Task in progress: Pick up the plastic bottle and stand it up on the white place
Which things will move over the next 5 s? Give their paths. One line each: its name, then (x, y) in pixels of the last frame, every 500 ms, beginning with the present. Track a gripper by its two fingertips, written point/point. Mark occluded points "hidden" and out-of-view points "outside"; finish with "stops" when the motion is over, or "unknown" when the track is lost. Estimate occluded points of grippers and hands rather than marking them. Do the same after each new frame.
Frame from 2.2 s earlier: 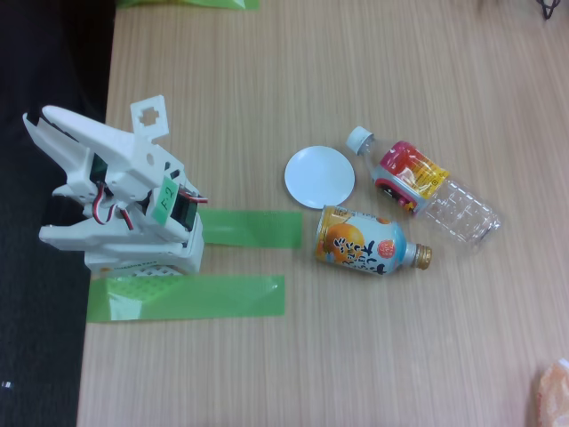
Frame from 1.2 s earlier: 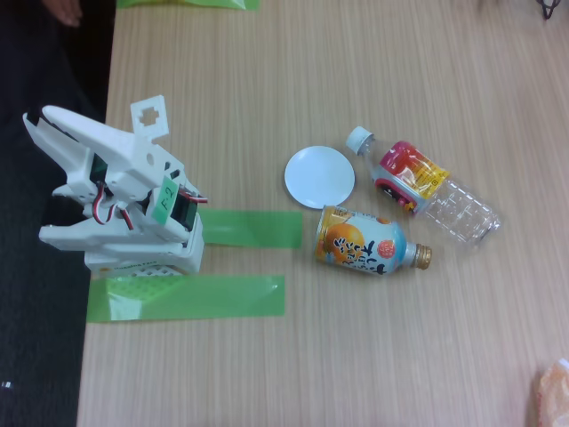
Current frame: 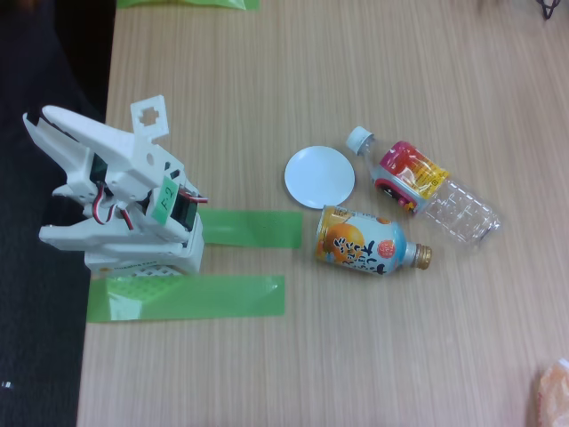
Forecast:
gripper: (38, 109)/(31, 110) (38, 109)/(31, 110) (38, 109)/(31, 110) (39, 109)/(32, 110) (216, 141)/(206, 135) (252, 136)/(232, 110) (277, 138)/(279, 108) (338, 71)/(353, 41) (304, 54)/(317, 25) (296, 69)/(310, 42) (298, 97)/(312, 75)

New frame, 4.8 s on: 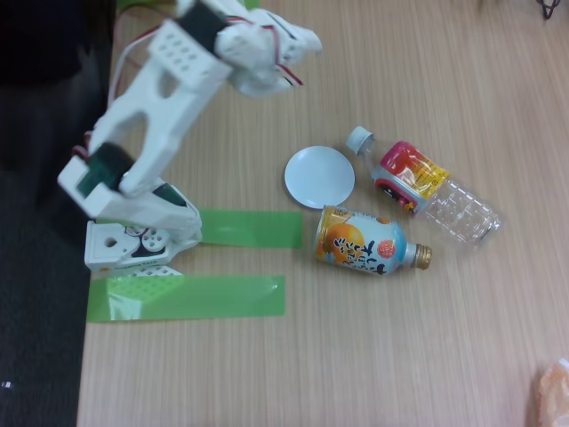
gripper: (297, 83)/(311, 59) (301, 97)/(315, 75) (318, 89)/(333, 66) (332, 130)/(352, 111) (341, 147)/(364, 129) (341, 156)/(364, 140) (358, 152)/(380, 136) (377, 156)/(398, 141) (364, 156)/(386, 142) (359, 143)/(379, 128) (352, 143)/(371, 127)

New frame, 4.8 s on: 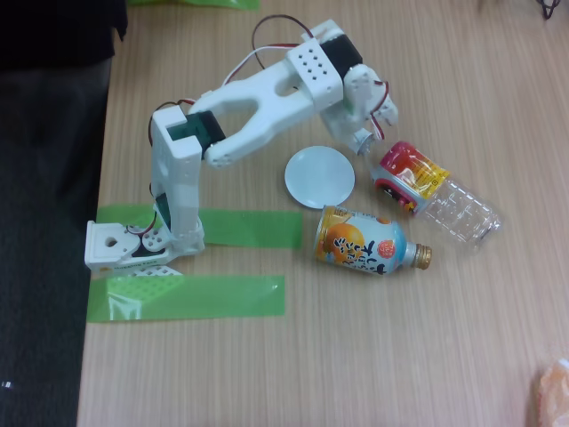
gripper: (359, 142)/(378, 126) (354, 140)/(372, 124) (350, 144)/(368, 128) (355, 143)/(373, 127) (353, 147)/(370, 132) (351, 150)/(368, 135) (353, 147)/(370, 132) (349, 142)/(365, 126) (345, 149)/(361, 134) (345, 150)/(361, 135) (349, 156)/(366, 141)

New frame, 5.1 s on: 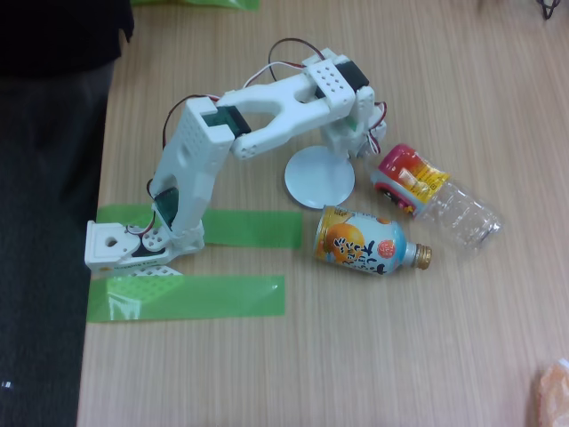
clear plastic bottle with red-yellow label: (428, 191) (428, 191) (426, 192) (430, 183) (455, 157) (461, 137) (392, 136) (321, 117) (290, 93) (280, 76) (264, 96)
orange juice metal bottle: (367, 244) (367, 244) (367, 244) (358, 250) (346, 256) (339, 260) (350, 255) (350, 256) (346, 257) (342, 259) (340, 259)
gripper: (351, 158)/(367, 143) (350, 156)/(366, 142) (350, 156)/(366, 142) (350, 156)/(362, 146) (382, 123)/(394, 111) (393, 86)/(407, 71) (342, 23)/(359, 9) (272, 22)/(286, 11) outside outside (211, 3)/outside

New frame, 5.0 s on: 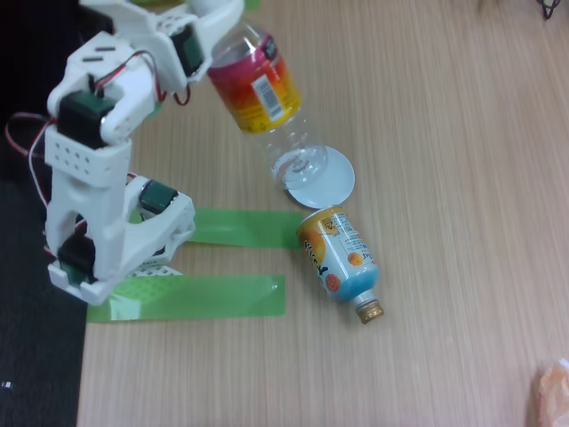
clear plastic bottle with red-yellow label: (264, 96) (247, 62) (312, 86) (309, 112) (288, 95) (288, 95) (289, 108) (299, 105) (316, 107) (321, 113) (312, 104)
gripper: (211, 3)/outside outside outside (292, 25)/(306, 30) (267, 17)/(283, 19) (266, 16)/(281, 18) (280, 29)/(296, 31) (290, 16)/(306, 18) (315, 19)/(331, 23) (317, 29)/(332, 32) (306, 25)/(321, 27)

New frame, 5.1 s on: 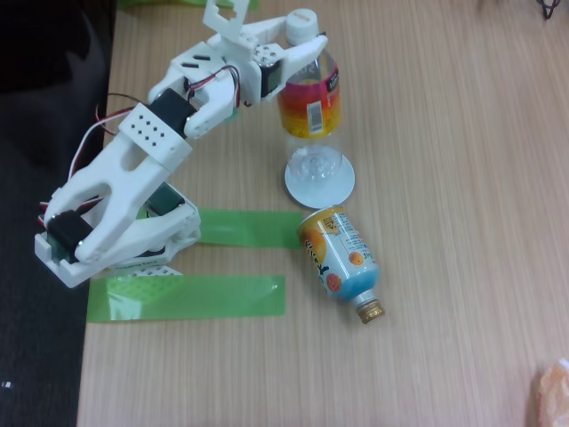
clear plastic bottle with red-yellow label: (309, 101) (310, 102) (309, 104) (315, 109) (318, 113) (319, 115) (320, 116) (320, 116) (320, 115) (321, 107) (320, 109)
gripper: (302, 22)/(318, 24) (303, 23)/(318, 25) (303, 25)/(318, 27) (305, 23)/(320, 25) (320, 41)/(335, 45) (320, 41)/(335, 45) (320, 40)/(335, 45) (320, 40)/(335, 44) (319, 37)/(334, 42) (315, 29)/(330, 34) (315, 33)/(330, 38)

